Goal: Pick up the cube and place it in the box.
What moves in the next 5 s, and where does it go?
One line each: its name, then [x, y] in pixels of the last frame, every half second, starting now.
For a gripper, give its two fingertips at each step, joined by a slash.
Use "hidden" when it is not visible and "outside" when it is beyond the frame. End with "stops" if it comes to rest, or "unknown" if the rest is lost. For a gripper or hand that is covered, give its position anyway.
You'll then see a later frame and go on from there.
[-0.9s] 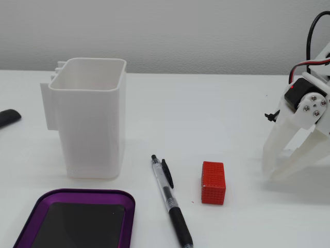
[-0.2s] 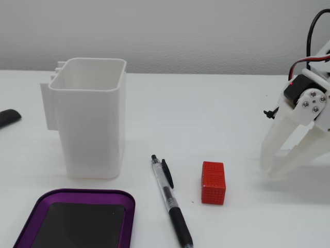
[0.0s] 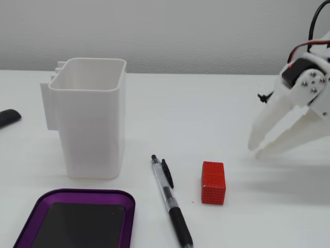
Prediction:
red cube: [213, 183] [213, 183] [213, 183] [213, 183] [215, 183] [216, 177] [213, 146] [164, 134] [105, 204] [98, 227] [91, 236]
white robot gripper: [251, 149]/[257, 158] [224, 134]/[234, 141] [181, 136]/[224, 151] [185, 150]/[236, 168] [197, 188]/[247, 202] [199, 183]/[235, 195] [194, 156]/[225, 164] [143, 143]/[178, 159] [81, 215]/[118, 226] [74, 239]/[115, 244] [87, 191]/[137, 203]

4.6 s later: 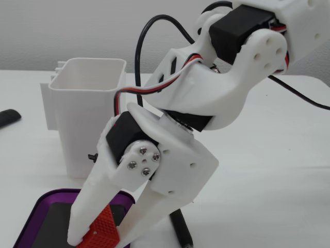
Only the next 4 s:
red cube: [96, 231] [90, 237] [83, 243] [79, 247] stops
white robot gripper: [73, 244]/[114, 247] [91, 178]/[143, 192] [108, 111]/[171, 136] [142, 83]/[204, 113] [200, 111]/[245, 139] [227, 138]/[265, 164] [238, 153]/[268, 175] [251, 161]/[268, 175] [261, 168]/[268, 176]

